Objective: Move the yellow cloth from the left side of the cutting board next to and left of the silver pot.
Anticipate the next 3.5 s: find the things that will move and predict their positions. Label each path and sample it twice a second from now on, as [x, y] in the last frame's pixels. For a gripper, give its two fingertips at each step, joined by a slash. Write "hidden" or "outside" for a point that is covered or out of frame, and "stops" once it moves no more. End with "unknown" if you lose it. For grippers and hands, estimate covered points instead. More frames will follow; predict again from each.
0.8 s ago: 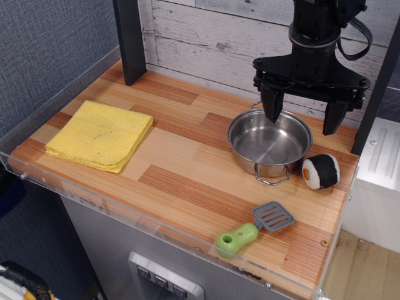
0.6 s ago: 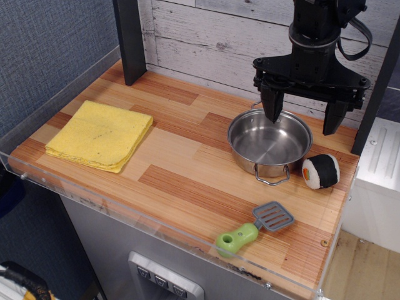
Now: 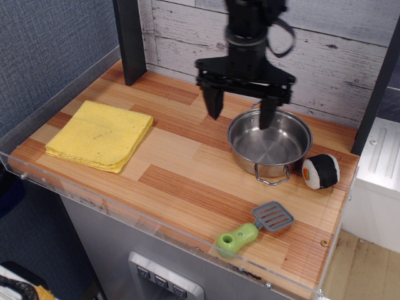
folded yellow cloth: [100, 135] [100, 135] [100, 135] [102, 133] [114, 128] [137, 122] [177, 119] [196, 118]
black robot gripper: [214, 119]/[264, 129] [151, 108]/[198, 114] [96, 124]/[144, 124] [80, 142]/[125, 137] [95, 149]/[138, 144] [120, 142]/[162, 138] [159, 136]/[201, 134] [177, 134]/[219, 133]

